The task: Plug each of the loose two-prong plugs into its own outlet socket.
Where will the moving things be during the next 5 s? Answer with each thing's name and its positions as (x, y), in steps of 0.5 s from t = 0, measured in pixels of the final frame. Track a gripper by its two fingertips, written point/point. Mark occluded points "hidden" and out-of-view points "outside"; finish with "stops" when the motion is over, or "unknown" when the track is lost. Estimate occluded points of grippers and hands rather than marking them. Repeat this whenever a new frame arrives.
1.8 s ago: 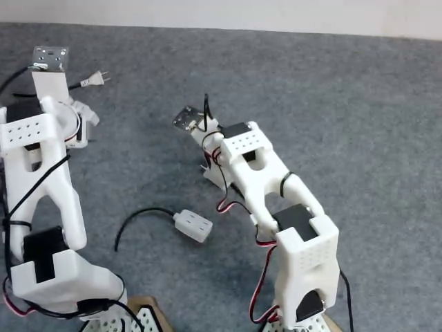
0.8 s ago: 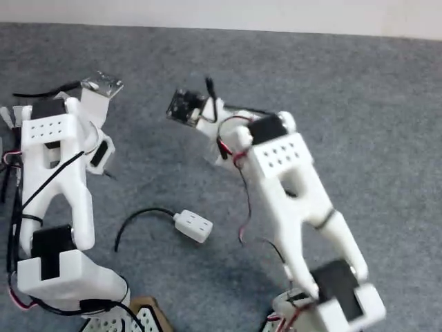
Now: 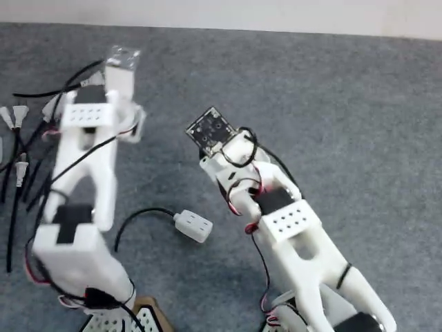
white two-prong plug with black cord: hidden hidden hidden (191, 158) (181, 170) (181, 174) (177, 173) (173, 169) (173, 167) (178, 170) (182, 168)
left gripper: (128, 137)/(106, 131) (129, 94)/(111, 92) (133, 101)/(119, 99) (139, 141)/(128, 138) (144, 152)/(134, 150) (143, 152)/(133, 150) (140, 154)/(130, 152) (139, 156)/(129, 154) (139, 147)/(129, 145) (142, 135)/(131, 133) (149, 140)/(138, 137)
right gripper: (211, 164)/(220, 156) (216, 157)/(225, 149) (207, 158)/(216, 150) (190, 165)/(198, 156) (181, 176)/(189, 167) (180, 181)/(188, 171) (176, 180)/(183, 170) (172, 175)/(180, 166) (173, 174)/(180, 164) (178, 177)/(186, 167) (182, 175)/(190, 166)

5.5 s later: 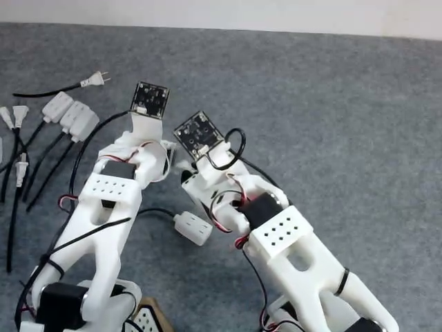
white two-prong plug with black cord: (186, 167) (188, 182) hidden (193, 210) (194, 212) (195, 215) (196, 217) (193, 210) (231, 180) (243, 188) (264, 181)
left gripper: (156, 145)/(145, 142) (110, 137)/(98, 137) (94, 152)/(83, 152) (94, 163)/(83, 163) (91, 165)/(80, 165) (87, 166)/(76, 166) (84, 167)/(73, 168) (84, 169)/(73, 169) (115, 181)/(101, 179) (152, 240)/(140, 212) (170, 246)/(159, 217)
right gripper: (186, 174)/(194, 164) (188, 189)/(195, 178) (190, 209)/(192, 197) (192, 213)/(194, 201) (193, 215)/(195, 204) (194, 218)/(196, 206) (195, 220)/(198, 208) (193, 214)/(195, 202) (229, 185)/(235, 175) (240, 193)/(246, 182) (261, 186)/(268, 176)

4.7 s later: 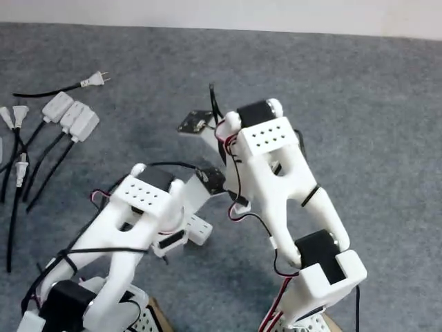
white two-prong plug with black cord: (247, 191) (275, 174) (307, 167) (303, 167) (300, 168) (298, 168) (295, 169) (294, 169) stops
left gripper: (167, 264)/(156, 225) (173, 234)/(160, 212) (189, 242)/(175, 210) (189, 243)/(187, 211) (189, 244)/(194, 212) (189, 246)/(195, 213) (189, 248)/(196, 214) (189, 244)/(197, 210) (191, 240)/(195, 213) (194, 230)/(194, 207) (199, 215)/(195, 191)
right gripper: (244, 196)/(251, 185) (271, 179)/(279, 169) (303, 172)/(311, 163) (299, 172)/(307, 163) (296, 172)/(304, 163) (294, 172)/(302, 163) (291, 173)/(299, 164) (290, 173)/(298, 164) stops

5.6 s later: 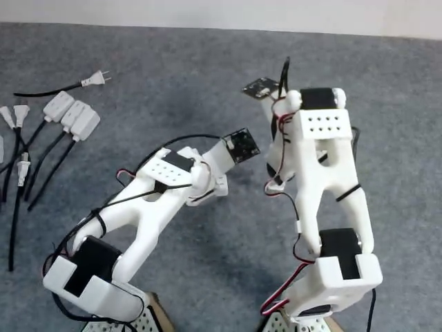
white two-prong plug with black cord: (289, 167) (280, 172) (260, 181) (233, 175) (218, 171) (211, 167) (210, 167) (212, 169) (216, 170) (215, 170) (212, 171)
left gripper: (205, 196)/(196, 173) (183, 190)/(169, 166) (148, 177)/(131, 163) (83, 192)/(65, 189) (58, 202)/(39, 204) (59, 210)/(40, 212) (59, 214)/(40, 215) (59, 216)/(40, 218) stops
right gripper: (285, 172)/(293, 163) (277, 176)/(285, 167) (257, 186)/(263, 176) (233, 179)/(235, 168) (220, 174)/(218, 163) (214, 170)/(210, 160) (214, 169)/(208, 160) (215, 171)/(209, 162) (219, 171)/(213, 162) (219, 171)/(213, 162) (215, 173)/(209, 164)

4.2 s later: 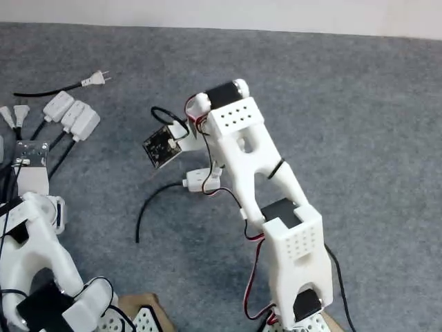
white two-prong plug with black cord: (218, 169) (214, 170) (210, 172) (206, 174) (203, 174) (202, 174) (203, 174) (203, 176) (205, 181) stops
left gripper: (58, 217)/(39, 219) (59, 218)/(39, 220) (59, 218)/(39, 220) (59, 219)/(39, 221) (59, 219)/(39, 221) (59, 219)/(40, 221) (61, 221)/(41, 222) (61, 222)/(42, 223) (60, 224)/(41, 225) (48, 212)/(29, 215) (44, 199)/(25, 202)
right gripper: (221, 171)/(215, 161) (218, 172)/(211, 163) (214, 174)/(207, 165) (210, 175)/(203, 166) (207, 176)/(200, 167) (206, 176)/(199, 167) (207, 176)/(200, 167) (208, 178)/(201, 169) (208, 184)/(202, 175) stops

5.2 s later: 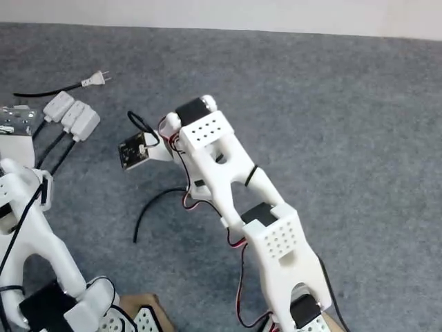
white outlet socket with black cord: (204, 188) (204, 185) (201, 179) (202, 180) (203, 180) (202, 180) (202, 180) (202, 180) (190, 169) (183, 117) (185, 87)
white two-prong plug with black cord: (204, 183) (204, 180) (202, 174) (204, 173) (205, 172) (201, 170) (203, 170) (207, 171) (197, 159) (192, 108) (194, 80)
left gripper: (46, 194)/(26, 196) (53, 191)/(34, 191) (59, 189)/(40, 187) (111, 177)/(91, 171) (157, 175)/(138, 164) (182, 185)/(165, 168) (202, 190)/(189, 166) (201, 191)/(197, 169) (188, 179)/(190, 158) (186, 126)/(180, 107) (193, 96)/(180, 77)
right gripper: (206, 186)/(203, 176) (204, 185)/(204, 172) (200, 181)/(203, 162) (227, 162)/(239, 146) (264, 146)/(283, 134) (286, 145)/(309, 134) (280, 169)/(303, 159) (279, 192)/(302, 181) (279, 200)/(301, 188) (279, 210)/(301, 198) (279, 216)/(301, 204)

